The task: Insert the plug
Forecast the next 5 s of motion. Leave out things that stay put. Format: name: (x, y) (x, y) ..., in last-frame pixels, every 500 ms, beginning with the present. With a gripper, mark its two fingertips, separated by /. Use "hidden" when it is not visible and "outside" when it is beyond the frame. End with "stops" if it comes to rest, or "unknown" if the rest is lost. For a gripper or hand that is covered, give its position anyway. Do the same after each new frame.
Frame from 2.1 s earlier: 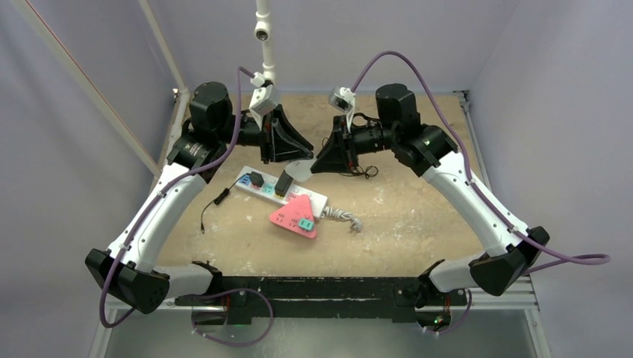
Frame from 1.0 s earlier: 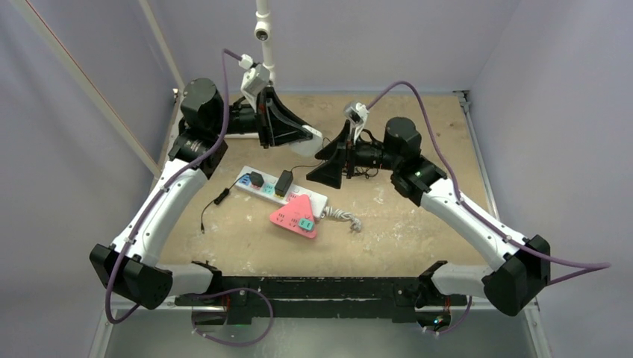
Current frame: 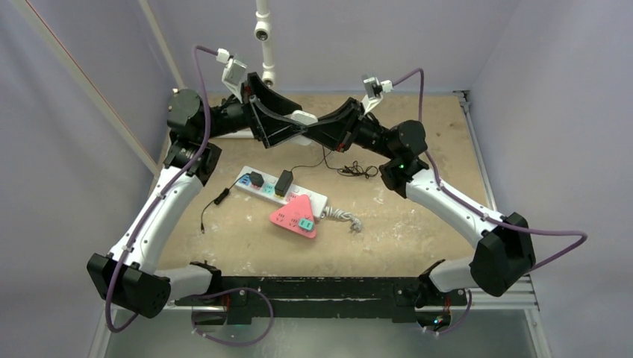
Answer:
white plug adapter: (303, 127) (293, 140) (283, 152) (278, 150) (279, 146) (285, 150) (300, 157) hidden hidden hidden hidden
robot's left gripper: (300, 109)/(303, 126) (265, 118)/(275, 159) (277, 131)/(278, 166) (276, 135)/(279, 160) (277, 135)/(280, 159) (277, 136)/(280, 160) (261, 132)/(274, 164) (221, 153)/(248, 171) (211, 157)/(239, 166) (222, 171)/(248, 180) (230, 174)/(250, 180)
robot's right gripper: (303, 128)/(303, 126) (304, 129)/(304, 127) (282, 153)/(283, 151) (277, 148)/(278, 146) (272, 147)/(277, 143) (268, 147)/(269, 146) (289, 155)/(291, 153) (292, 178)/(295, 176) (283, 196)/(286, 193) (281, 216)/(283, 213) (287, 206)/(290, 203)

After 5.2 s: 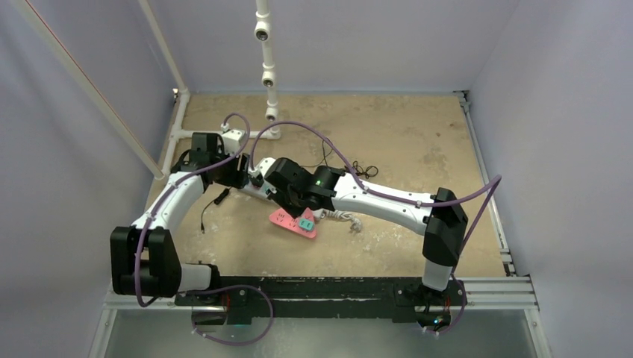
white power strip: (281, 192) (281, 193) (281, 194) (292, 201) (297, 203) stops
pink triangular socket: (296, 217) (295, 217) (295, 218) (302, 227) stops
robot's left gripper: (234, 177)/(248, 181) (246, 179)/(253, 182) (253, 176)/(265, 181) (267, 180)/(273, 183) (265, 176)/(284, 188) (241, 164)/(265, 176) (223, 167)/(248, 174) (226, 175)/(250, 182) (230, 181)/(252, 188) stops
robot's right gripper: (288, 209)/(290, 205) (289, 207)/(291, 204) (290, 211)/(293, 208) (293, 213)/(296, 210) (299, 217)/(302, 214) (297, 221)/(299, 218) (294, 225)/(297, 222) (294, 229)/(296, 226) (289, 224)/(292, 221) stops

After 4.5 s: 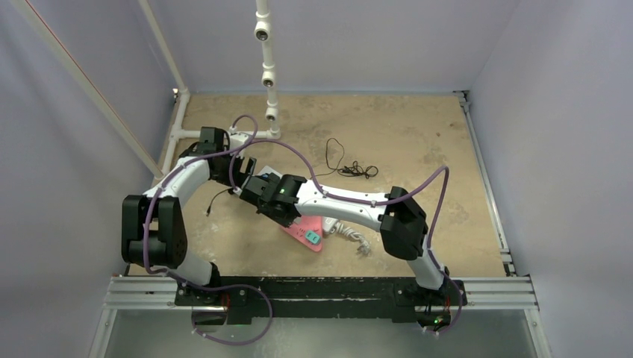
robot's left gripper: (232, 181)/(251, 188) (233, 183)/(252, 190) (234, 186)/(252, 191) (236, 188)/(252, 193) (236, 188)/(252, 193) (237, 188)/(252, 193) (238, 189)/(251, 193) (238, 189)/(250, 193) (241, 190)/(250, 193) (240, 188)/(250, 192) (235, 181)/(252, 188)
robot's right gripper: (288, 218)/(290, 214) (290, 221)/(292, 217) (289, 223)/(291, 219) (289, 222)/(291, 219) (288, 220)/(291, 217) (289, 221)/(291, 217) (289, 223)/(291, 220) (288, 227)/(290, 224) stops

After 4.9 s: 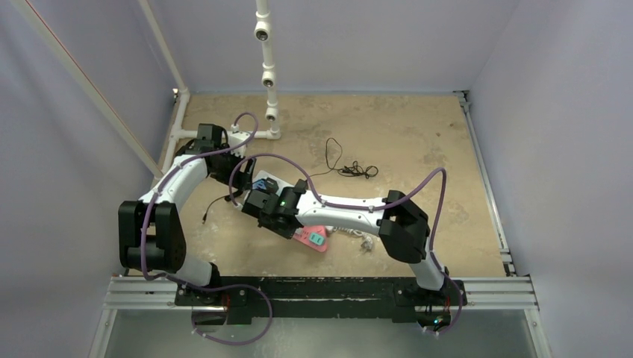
white power strip: (293, 202) (293, 202) (294, 202) (297, 200) (299, 198) (301, 195) (302, 193) stops
pink triangular socket: (309, 231) (309, 231) (309, 230) (309, 228) (310, 225) (312, 222) (314, 218) (315, 215) stops
robot's left gripper: (235, 181)/(252, 188) (240, 181)/(253, 186) (250, 180)/(259, 183) (258, 178)/(263, 181) (261, 176)/(264, 178) (262, 175)/(265, 177) (266, 172)/(267, 173) stops
robot's right gripper: (289, 230)/(290, 226) (289, 228)/(291, 224) (289, 227)/(291, 224) (291, 224)/(293, 221) (291, 223)/(293, 220) (293, 220)/(294, 217) (296, 214)/(298, 210) (298, 210)/(300, 206) stops

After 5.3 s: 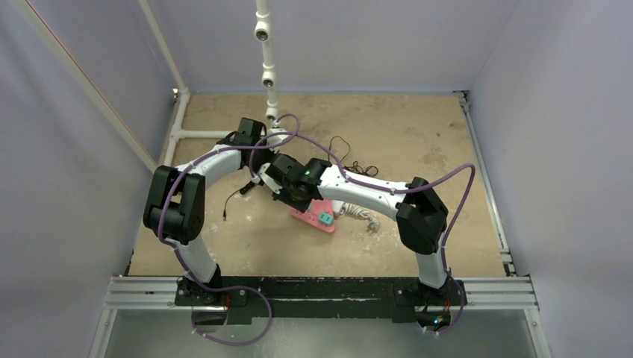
robot's left gripper: (267, 171)/(267, 171) (267, 171)/(267, 171) (267, 171)/(267, 171) (267, 171)/(267, 171) (266, 171)/(266, 172) (274, 153)/(278, 157) (295, 173)/(297, 176) stops

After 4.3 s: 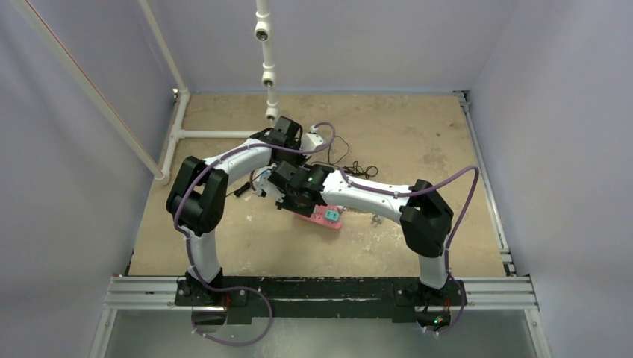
robot's left gripper: (296, 175)/(296, 175) (296, 175)/(296, 175) (296, 175)/(296, 175) (296, 175)/(296, 175) (296, 175)/(296, 175) (296, 175)/(296, 175) (284, 171)/(288, 174) (287, 150)/(297, 160) (300, 147)/(308, 158) (307, 152)/(312, 162) (304, 154)/(310, 164)
robot's right gripper: (304, 209)/(305, 206) (302, 210)/(304, 206) (303, 204)/(304, 201) (303, 206)/(304, 202) (306, 207)/(307, 204) (303, 211)/(305, 207) (309, 200)/(311, 197) (308, 182)/(310, 180) (304, 175)/(303, 172) (301, 163)/(301, 160) (304, 159)/(305, 155)

